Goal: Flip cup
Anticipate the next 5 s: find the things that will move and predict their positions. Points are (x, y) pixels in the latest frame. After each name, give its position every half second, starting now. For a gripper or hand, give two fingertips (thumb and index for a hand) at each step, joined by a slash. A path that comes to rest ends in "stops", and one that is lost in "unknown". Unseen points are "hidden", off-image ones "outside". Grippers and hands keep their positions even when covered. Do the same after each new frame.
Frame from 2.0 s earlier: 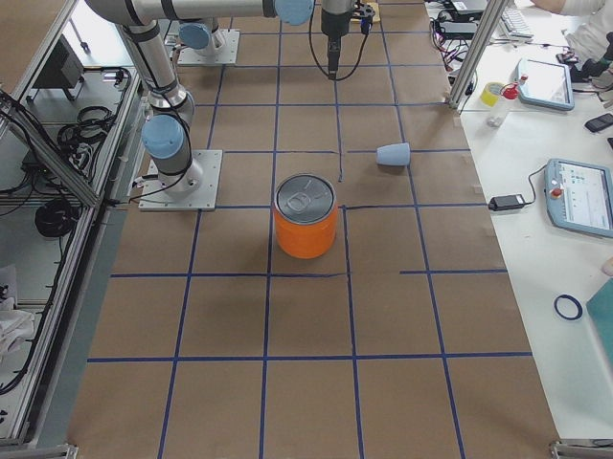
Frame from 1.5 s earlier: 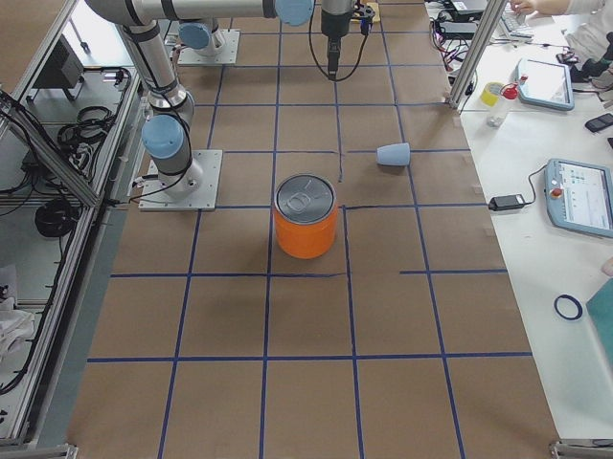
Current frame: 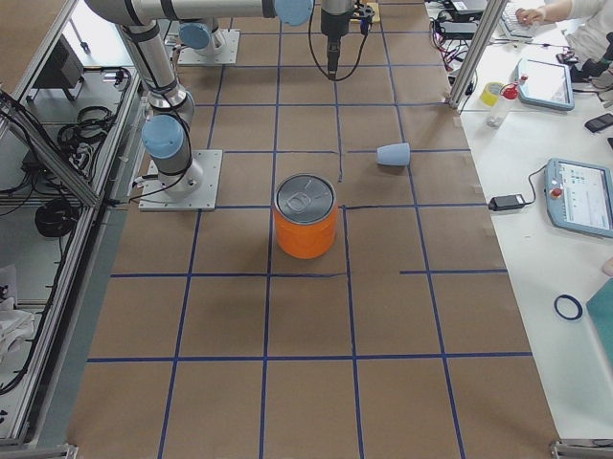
light blue cup: (394, 155) (394, 155) (394, 155) (394, 155) (394, 155) (394, 154) (394, 154) (395, 153) (396, 152) (395, 145) (388, 120)
hand on the left: (522, 22)/(516, 16) outside outside outside (522, 12)/(515, 8) (520, 11)/(513, 6) (517, 8)/(511, 5) (515, 7)/(510, 4) outside outside (532, 23)/(524, 14)
robot's right gripper: (333, 61)/(332, 80) (335, 64)/(334, 82) (337, 72)/(336, 91) (349, 87)/(347, 106) (374, 108)/(373, 127) (382, 128)/(381, 147) (388, 141)/(387, 159) (387, 146)/(387, 164) (393, 149)/(392, 167) (398, 148)/(398, 163) (393, 125)/(401, 138)

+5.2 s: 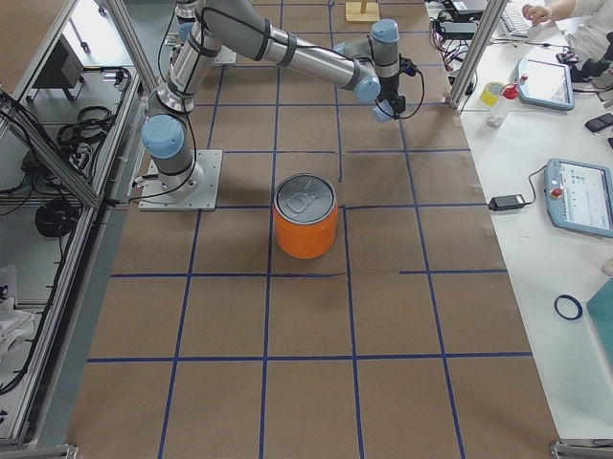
light blue cup: (385, 111) (375, 99) (365, 86) (356, 78) (351, 79) stops
hand on the left: (532, 23)/(524, 14) outside outside outside outside outside outside outside (527, 12)/(520, 13) stops
robot's left gripper: outside outside outside outside outside outside outside outside outside outside outside/(330, 0)
robot's right gripper: (386, 114)/(397, 124) (365, 89)/(382, 90) (356, 84)/(373, 79) (346, 83)/(363, 77) (343, 85)/(359, 79) (342, 85)/(359, 79) (341, 84)/(361, 77) (344, 75)/(365, 69) (355, 66)/(377, 67) (359, 68)/(372, 80) (354, 71)/(357, 88)

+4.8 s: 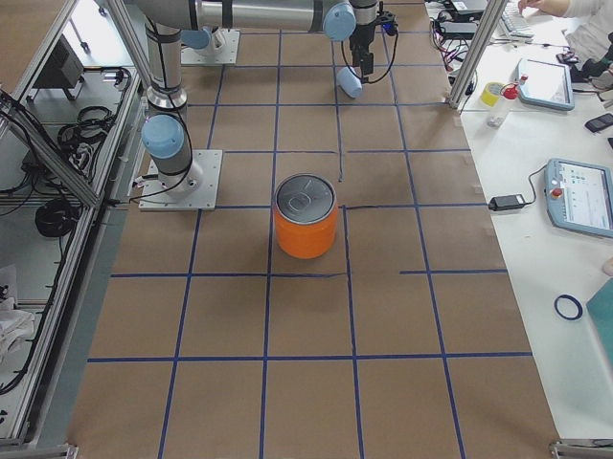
light blue cup: (349, 82) (349, 82) (349, 83) (349, 83) (354, 76) (363, 59) (372, 43) (371, 37) (367, 35) stops
robot's left gripper: outside (340, 7)/(339, 18) (345, 47)/(347, 55) (347, 69)/(351, 71) (350, 73)/(353, 73) (358, 67)/(359, 66) (374, 42)/(374, 42) (373, 25)/(373, 26) (366, 27)/(366, 28) (364, 31)/(364, 33) (361, 10)/(362, 21)
robot's right gripper: (356, 69)/(362, 84) (354, 74)/(354, 92) (355, 73)/(354, 91) (354, 62)/(352, 83) (351, 59)/(349, 80) (338, 72)/(335, 90) (335, 71)/(332, 90) (334, 71)/(331, 90) (333, 77)/(331, 94) (332, 80)/(330, 96) (331, 82)/(328, 98)

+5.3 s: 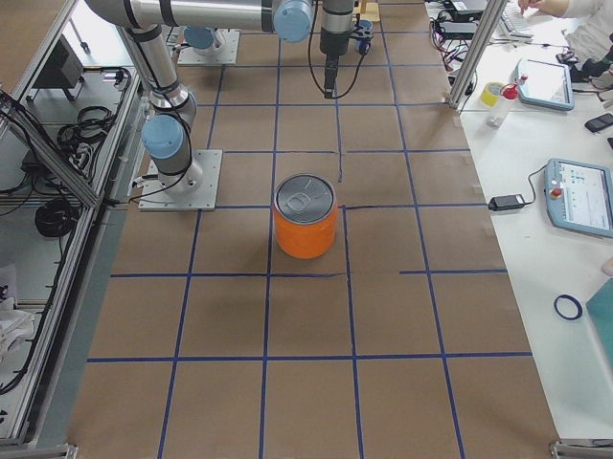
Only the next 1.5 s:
robot's left gripper: outside/(353, 4) outside outside outside

